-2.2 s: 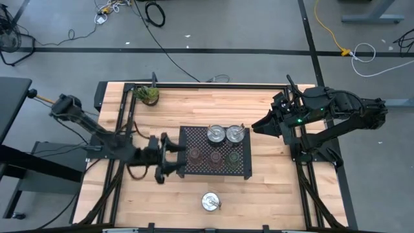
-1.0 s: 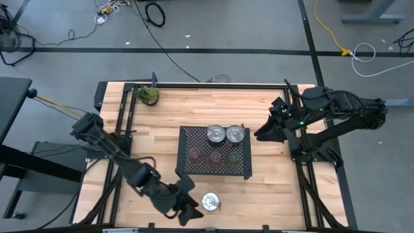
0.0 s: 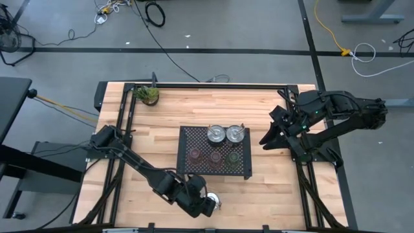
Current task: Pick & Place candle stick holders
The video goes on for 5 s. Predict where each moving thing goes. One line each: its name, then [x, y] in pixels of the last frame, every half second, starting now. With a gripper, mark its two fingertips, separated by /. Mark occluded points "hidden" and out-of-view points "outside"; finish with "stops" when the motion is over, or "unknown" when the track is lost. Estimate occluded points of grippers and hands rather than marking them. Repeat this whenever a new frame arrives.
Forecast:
silver metal candle holder with handle: [210, 201] [210, 201] [210, 201] [210, 201] [205, 202] [199, 202] [191, 198] hidden hidden [177, 196] [177, 196]
robot's left gripper: [201, 202]/[212, 208] [199, 204]/[210, 208] [197, 199]/[208, 203] [193, 198]/[205, 203] [188, 201]/[200, 205] [180, 201]/[191, 207] [165, 191]/[177, 197] [157, 187]/[168, 193] [166, 192]/[178, 197] [178, 193]/[189, 201] [179, 192]/[189, 199]

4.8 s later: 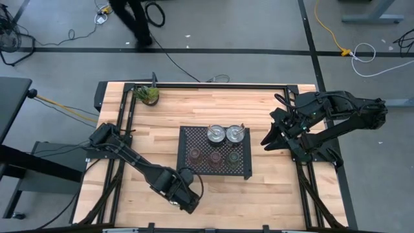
robot's left gripper: [178, 194]/[188, 202] [179, 192]/[192, 203] [183, 194]/[196, 205] [183, 196]/[196, 208] [181, 196]/[193, 210] [173, 189]/[187, 202] [171, 189]/[184, 202] [171, 190]/[184, 203] [173, 187]/[186, 200] [174, 191]/[187, 204] [173, 193]/[185, 206]

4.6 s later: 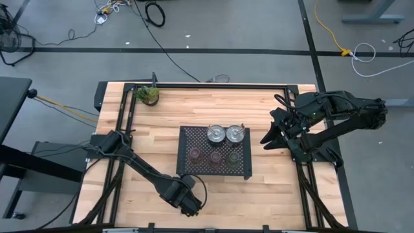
silver metal candle holder with handle: hidden hidden [174, 201] [168, 202] [170, 185] [179, 142] [182, 118] [186, 120] [191, 127] [193, 129] [194, 130]
robot's left gripper: [174, 191]/[187, 205] [173, 194]/[184, 206] [171, 194]/[182, 207] [163, 195]/[174, 209] [165, 182]/[178, 195] [170, 134]/[184, 140] [176, 107]/[188, 115] [180, 114]/[190, 124] [188, 122]/[198, 132] [190, 123]/[201, 134] [191, 124]/[202, 135]
robot's right gripper: [263, 149]/[261, 144] [263, 149]/[261, 144] [263, 149]/[261, 144] [262, 148]/[260, 142] [262, 148]/[260, 142] [261, 146]/[259, 141] [257, 138]/[257, 133] [256, 134]/[256, 129] stops

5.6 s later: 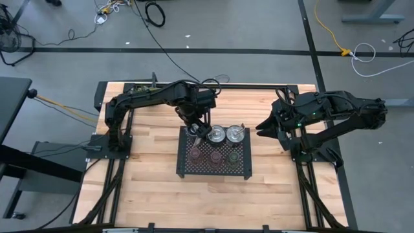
silver metal candle holder with handle: [195, 131] [197, 132] [196, 133] [197, 133] [198, 133] [204, 132] stops
robot's left gripper: [193, 125]/[204, 135] [194, 124]/[206, 135] [194, 126]/[205, 136] [194, 125]/[205, 136] [194, 125]/[206, 135] [205, 122]/[216, 132] [215, 109]/[228, 118] [221, 94]/[230, 107] [183, 78]/[181, 107] [160, 102]/[160, 123] [159, 114]/[162, 128]

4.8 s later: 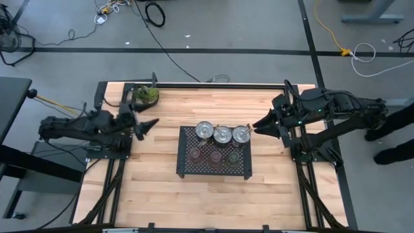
robot's left gripper: [154, 104]/[160, 118] [162, 120]/[165, 134] [164, 125]/[163, 143] [167, 129]/[165, 147] [166, 126]/[165, 141] stops
robot's right gripper: [254, 131]/[253, 126] [274, 131]/[274, 127] [274, 136]/[272, 133] [261, 134]/[260, 130] stops

